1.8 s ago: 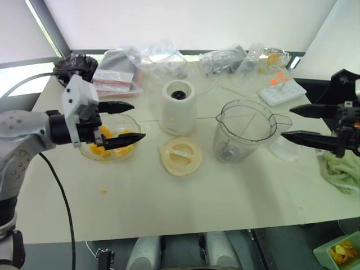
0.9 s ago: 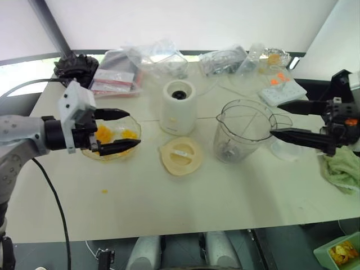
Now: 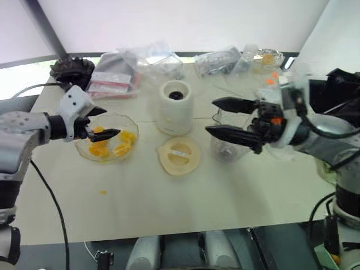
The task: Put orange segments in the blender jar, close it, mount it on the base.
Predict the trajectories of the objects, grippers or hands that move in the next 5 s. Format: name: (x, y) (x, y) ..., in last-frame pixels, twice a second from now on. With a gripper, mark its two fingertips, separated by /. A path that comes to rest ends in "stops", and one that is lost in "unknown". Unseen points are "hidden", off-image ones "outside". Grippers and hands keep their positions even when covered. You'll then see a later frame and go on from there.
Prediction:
orange segment: (122, 149) (123, 148) (125, 148) (126, 147) (128, 145) (128, 143) (124, 142) (111, 132) (116, 115) (138, 66) (212, 56)
left gripper: (107, 111)/(121, 131) (111, 122)/(122, 140) (115, 133)/(122, 148) (120, 140)/(125, 153) (124, 139)/(130, 150) (127, 141)/(131, 148) (123, 140)/(126, 144) (111, 130)/(114, 133) (117, 113)/(120, 116) (139, 62)/(143, 66) (216, 51)/(220, 55)
right gripper: (211, 102)/(205, 128) (201, 121)/(193, 147) (190, 140)/(182, 165) (184, 152)/(176, 177) (188, 150)/(180, 175) (191, 145)/(184, 169) (192, 141)/(183, 164) (190, 140)/(182, 163) (189, 140)/(182, 163) (193, 142)/(184, 164) (212, 147)/(197, 168)

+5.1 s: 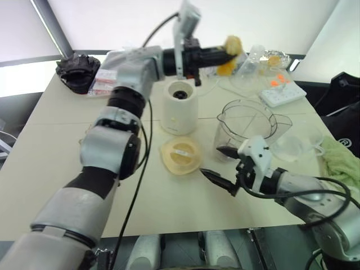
orange segment: (229, 56) (259, 109) (246, 137) (238, 154) (238, 154) (238, 154) (238, 154) (238, 154) (237, 154) stops
left gripper: (234, 51)/(237, 56) (266, 97)/(269, 106) (266, 96)/(272, 114) (252, 85)/(257, 109) (214, 110)/(216, 134) (197, 137)/(200, 160) (196, 139)/(200, 162) (197, 139)/(202, 162) (197, 138)/(202, 162) stops
right gripper: (216, 148)/(200, 169) (238, 152)/(216, 170) (254, 156)/(229, 172) (287, 160)/(256, 172) (333, 160)/(298, 164) (343, 157)/(312, 160) (340, 154)/(316, 158) (339, 151)/(320, 155) (336, 148)/(317, 153) (332, 145)/(316, 149) (326, 147)/(319, 149)

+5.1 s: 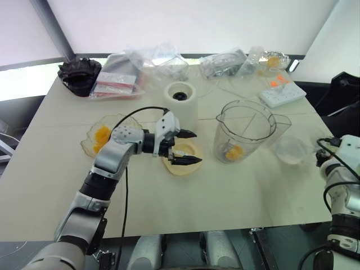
translucent measuring cup: (301, 143) (303, 143) (307, 141) (333, 107) (328, 80) (321, 80) (315, 82) (324, 87) (328, 96) (317, 111) (307, 128)
left gripper: (197, 136)/(202, 160) (192, 135)/(199, 157) (188, 130)/(197, 151) (189, 132)/(198, 154) (189, 130)/(198, 153) (191, 130)/(200, 153) (192, 130)/(201, 152) (194, 130)/(202, 153) (192, 129)/(201, 152) (181, 127)/(192, 149) (171, 124)/(184, 145)
right gripper: (325, 147)/(319, 150) (326, 146)/(321, 148) (331, 145)/(326, 146) (359, 113)/(359, 116) (359, 84)/(359, 88) (353, 78)/(351, 83) (346, 75)/(343, 80) (355, 86)/(354, 90) (357, 100)/(356, 104) (343, 114)/(338, 116) (332, 130)/(327, 133)

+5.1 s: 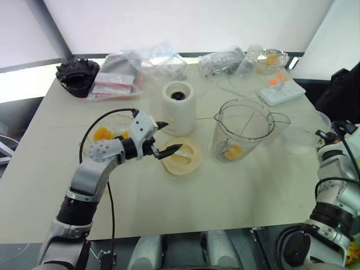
clear blender jar: (244, 130) (244, 130) (244, 130) (245, 130) (246, 130) (246, 130) (247, 131) (251, 132) stops
cream blender lid: (181, 156) (181, 156) (181, 156) (182, 156) (182, 156) (182, 156) (183, 156) (186, 156) (186, 156) (186, 156) (184, 147)
translucent measuring cup: (305, 132) (305, 133) (304, 134) (305, 138) (306, 140) (306, 140) (307, 141) (311, 143) stops
left gripper: (169, 124)/(183, 144) (165, 124)/(180, 144) (161, 125)/(178, 145) (162, 125)/(178, 145) (163, 124)/(179, 144) (167, 125)/(177, 146) (175, 132)/(177, 152) (183, 139)/(182, 152) (187, 145)/(186, 156) (187, 150)/(187, 159) (186, 141)/(187, 148)
right gripper: (330, 134)/(325, 136) (330, 135)/(323, 136) (331, 136)/(322, 135) (341, 142)/(322, 144) (341, 149)/(317, 154) (320, 149)/(295, 158) (290, 143)/(269, 154) (282, 138)/(262, 151) (283, 140)/(261, 152) (286, 142)/(262, 152) (289, 144)/(265, 153)

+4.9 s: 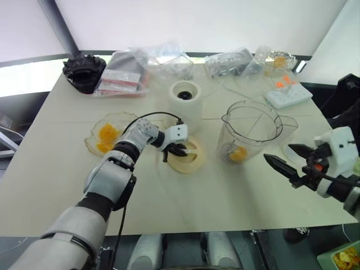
orange segment: (238, 154) (238, 154) (237, 154) (237, 154) (236, 152) (234, 150) (205, 154) (197, 161) (197, 162) (197, 163) (193, 167)
clear blender jar: (251, 132) (250, 132) (249, 132) (249, 132) (248, 130) (246, 128) (213, 131) (198, 138) (196, 140) (197, 141) (197, 146)
cream blender lid: (184, 154) (183, 120) (179, 110) (173, 105) (169, 103) (164, 103) (163, 85) (184, 93) (193, 114) (198, 129) (200, 129)
translucent measuring cup: (311, 143) (309, 142) (309, 142) (309, 142) (307, 141) stops
left gripper: (187, 147)/(187, 155) (181, 114)/(185, 121) (174, 104)/(180, 112) (167, 98)/(174, 106) (162, 96)/(169, 104) (156, 97)/(164, 105) (156, 77)/(163, 88) (180, 84)/(185, 97) (193, 104)/(195, 116) (199, 120)/(200, 130) (203, 120)/(202, 130)
right gripper: (287, 145)/(263, 154) (297, 143)/(272, 149) (301, 139)/(276, 142) (294, 135)/(269, 140) (283, 130)/(263, 134) (271, 126)/(261, 129) (235, 124)/(227, 126) (221, 129)/(213, 131) (219, 131)/(212, 133) (220, 132)/(214, 134) (221, 138)/(214, 140)

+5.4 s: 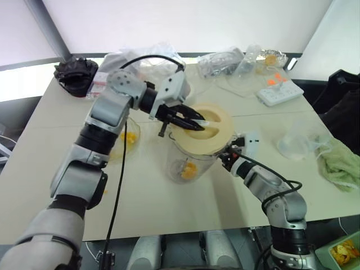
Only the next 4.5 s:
orange segment: (189, 170) (193, 166) (194, 166) (198, 164) (202, 160) (206, 157) (208, 155) (211, 153) (206, 147) (205, 145)
clear blender jar: (197, 149) (193, 145) (193, 145) (197, 142) (201, 139) (205, 136) (205, 135) (207, 133) (202, 124) (204, 120)
cream blender lid: (202, 129) (191, 137) (190, 138) (194, 134) (197, 129) (200, 125) (199, 122) (199, 120) (195, 109) (197, 105)
left gripper: (205, 120)/(205, 129) (194, 129)/(193, 138) (193, 130)/(193, 139) (196, 125)/(197, 134) (197, 121)/(200, 129) (199, 116)/(203, 124) (196, 111)/(203, 121) (190, 103)/(204, 119) (174, 74)/(195, 75) (145, 69)/(163, 70)
right gripper: (222, 142)/(215, 145) (219, 135)/(212, 138) (218, 135)/(211, 138) (222, 133)/(215, 136) (227, 129)/(220, 132) (231, 125)/(224, 127) (232, 121)/(225, 124) (234, 118)/(227, 121) (235, 106)/(226, 111) (236, 103)/(227, 109)

